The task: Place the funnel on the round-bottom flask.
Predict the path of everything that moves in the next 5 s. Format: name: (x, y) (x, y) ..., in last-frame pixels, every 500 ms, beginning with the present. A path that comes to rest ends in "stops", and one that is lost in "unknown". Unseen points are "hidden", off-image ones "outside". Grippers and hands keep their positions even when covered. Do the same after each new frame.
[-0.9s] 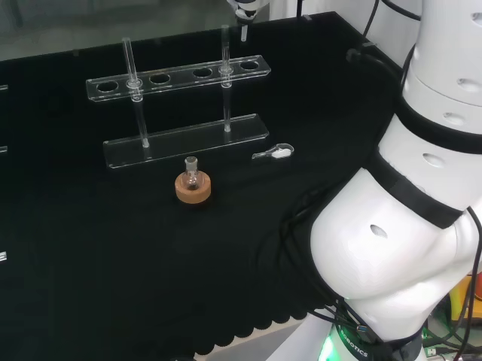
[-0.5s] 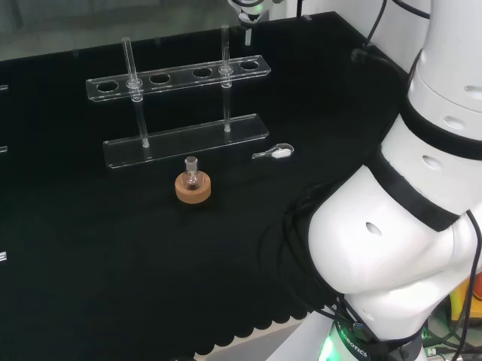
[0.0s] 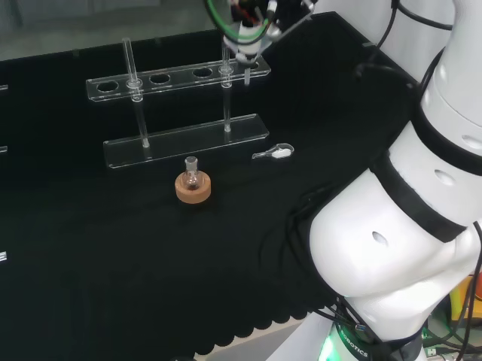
translucent plastic funnel: (247, 53) (226, 84) (216, 101) (206, 115) (199, 123) (191, 130) (191, 129) (190, 130) (189, 131) (188, 133) (188, 137)
robot's hand: (251, 45) (230, 76) (218, 98) (208, 109) (194, 120) (193, 121) (192, 120) (193, 120) (191, 122) (190, 124) (190, 128)

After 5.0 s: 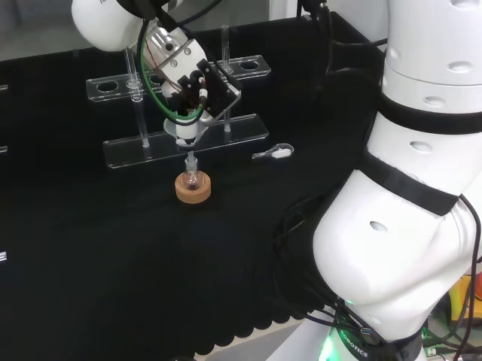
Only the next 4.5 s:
translucent plastic funnel: (188, 137) (190, 139) (190, 142) (187, 145) (189, 144) (190, 142) (191, 144) stops
robot's hand: (190, 128) (192, 130) (193, 132) (189, 136) (189, 135) (192, 137) (188, 134) (181, 138) (175, 134) (178, 116)

